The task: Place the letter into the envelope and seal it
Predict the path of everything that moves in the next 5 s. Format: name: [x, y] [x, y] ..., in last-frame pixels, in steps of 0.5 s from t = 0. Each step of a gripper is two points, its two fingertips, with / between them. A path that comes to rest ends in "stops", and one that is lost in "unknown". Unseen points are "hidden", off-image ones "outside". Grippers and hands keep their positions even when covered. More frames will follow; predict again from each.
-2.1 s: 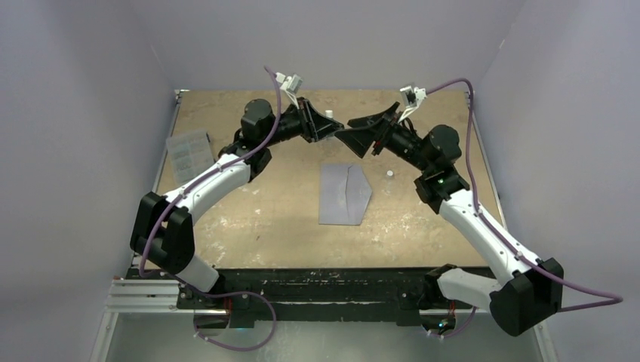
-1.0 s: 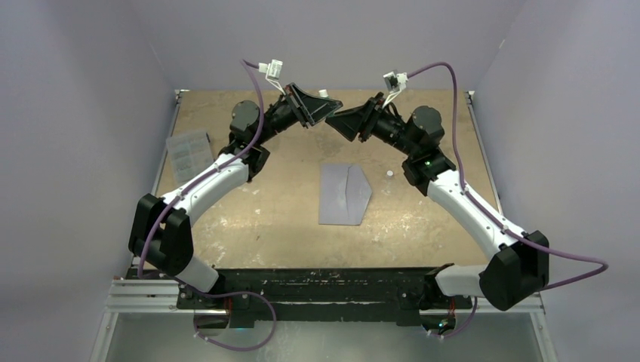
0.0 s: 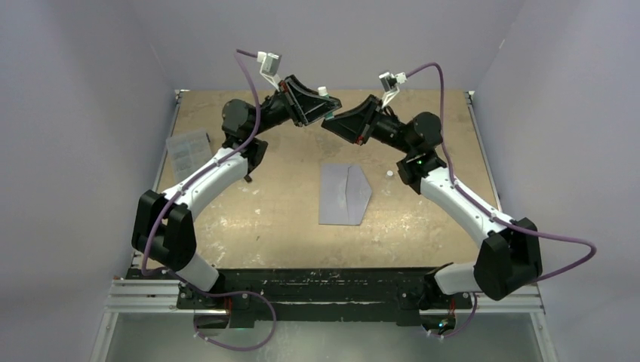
green and white glue stick: [326, 102] [316, 99] [301, 83] [309, 90] [311, 93] [314, 102] [317, 99] [319, 97] [318, 95] [317, 92] [315, 88]
robot's left gripper: [339, 99]/[339, 101] [330, 97]/[329, 102] [313, 76]/[314, 79] [319, 85]/[319, 84] [323, 92]/[323, 90] [325, 94]/[325, 96] [326, 91]/[326, 95] [328, 93]/[329, 92] [330, 95]/[330, 93] [329, 88]/[329, 88] [328, 84]/[328, 83]
robot's right gripper: [323, 121]/[324, 120] [327, 112]/[324, 113] [349, 108]/[342, 101] [324, 112]/[333, 102] [321, 101]/[322, 100] [327, 105]/[326, 105] [341, 108]/[326, 118] [333, 113]/[335, 103] [326, 105]/[335, 99] [329, 94]/[329, 94] [327, 95]/[330, 95]

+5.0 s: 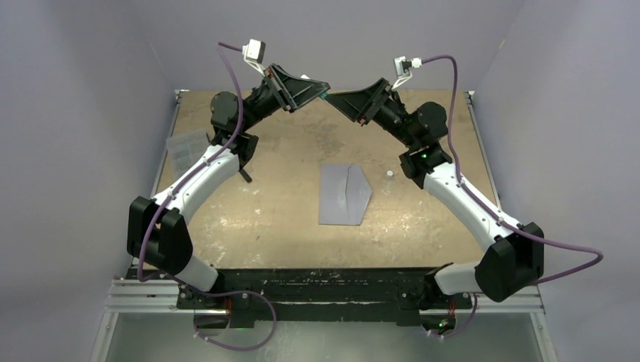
green and white glue stick: [315, 88] [314, 91] [313, 107] [311, 108] [309, 94] [312, 97] [315, 101] [318, 109] [319, 122] [311, 113] [307, 106]
robot's left gripper: [328, 84]/[328, 83] [327, 85]/[326, 87] [327, 106]/[326, 113] [324, 104]/[324, 111] [322, 88]/[322, 90] [322, 88]/[322, 88] [324, 91]/[323, 91] [331, 104]/[330, 107] [334, 122]/[332, 128] [325, 109]/[324, 116] [320, 103]/[320, 110]
robot's right gripper: [327, 95]/[329, 95] [328, 99]/[328, 99] [327, 114]/[326, 115] [331, 115]/[313, 127] [330, 94]/[330, 90] [317, 100]/[323, 95] [320, 104]/[320, 104] [330, 115]/[327, 117] [332, 127]/[329, 129] [335, 106]/[319, 116] [322, 113]/[314, 118]

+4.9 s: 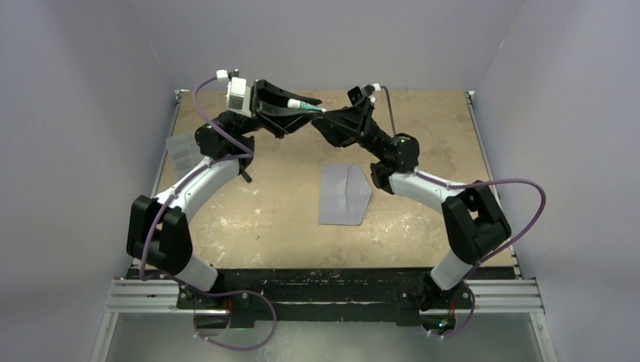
green and white glue stick: [307, 106] [307, 109] [305, 112] [305, 104] [303, 102] [302, 112] [304, 116] [304, 120] [303, 121] [305, 120] [308, 113]
robot's left gripper: [321, 103]/[321, 110] [321, 106]/[320, 113] [320, 110]/[319, 117] [319, 100]/[319, 107] [318, 96]/[319, 103] [311, 94]/[314, 110] [306, 104]/[307, 120] [302, 110]/[303, 123] [298, 114]/[300, 126] [299, 116]/[299, 119] [308, 112]/[309, 116]

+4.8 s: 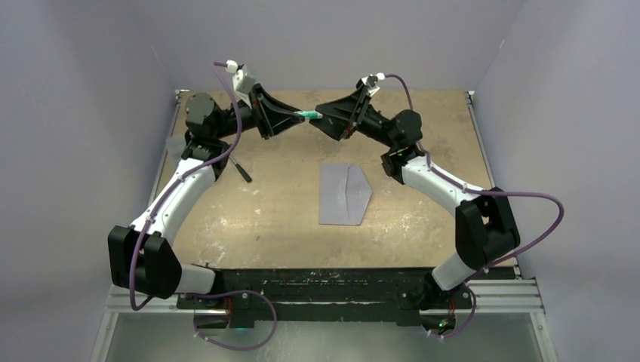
green and white glue stick: [309, 114] [307, 110] [305, 111] [324, 110] hidden hidden hidden hidden hidden hidden hidden
robot's left gripper: [303, 113]/[304, 116] [309, 109]/[311, 113] [309, 107]/[312, 111] [292, 102]/[311, 126] [301, 137]/[313, 142] [330, 183]/[331, 183] [331, 181]/[332, 181] stops
robot's right gripper: [316, 108]/[310, 119] [309, 105]/[306, 111] [306, 106]/[305, 108] [317, 106]/[318, 108] [340, 140]/[344, 141] [334, 178]/[339, 177] [336, 187]/[341, 187] [342, 189]/[347, 188] [342, 186]/[346, 186] [341, 178]/[346, 179] [340, 181]/[345, 181]

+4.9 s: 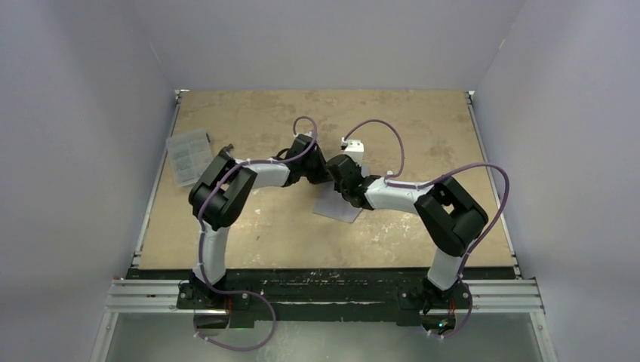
robot's right gripper: [341, 180]/[345, 180] [336, 186]/[340, 186] [342, 179]/[346, 179] [345, 177]/[350, 177] [339, 185]/[344, 184] [351, 177]/[355, 177] [350, 171]/[354, 171] [345, 177]/[350, 176] [342, 180]/[347, 179] [353, 173]/[357, 173] [360, 153]/[364, 154]

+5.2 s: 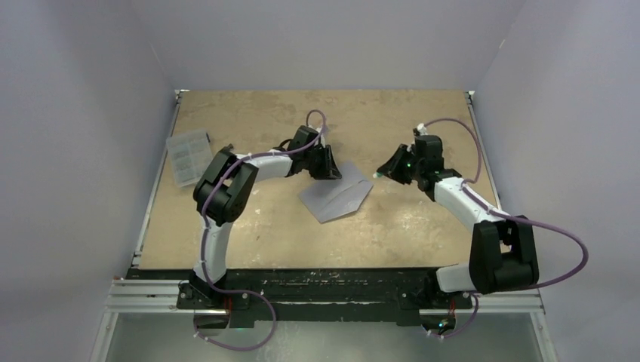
green and white glue stick: [382, 172] [387, 189] [376, 180] [358, 168] [340, 157] [339, 156] [346, 159] [356, 165] hidden [383, 177] [383, 178]
grey envelope: [336, 192] [328, 199] [326, 201] [326, 201] [326, 201] [326, 201] [326, 201] [322, 204] stops
robot's left gripper: [336, 178]/[341, 177] [321, 186]/[331, 184] [321, 184]/[332, 181] [316, 164]/[327, 162] [329, 152]/[339, 151] [334, 157]/[341, 156] [322, 163]/[330, 161] [318, 186]/[321, 186] [318, 186]/[320, 186] [320, 184]/[321, 184] [310, 181]/[313, 181]
robot's right gripper: [379, 170]/[383, 172] [385, 189]/[387, 192] [387, 181]/[392, 190] [389, 175]/[397, 181] [391, 174]/[401, 179] [385, 186]/[394, 190] [365, 206]/[369, 208] [344, 203]/[346, 203] [326, 193]/[328, 193] [323, 199]/[324, 199] [322, 198]/[323, 198]

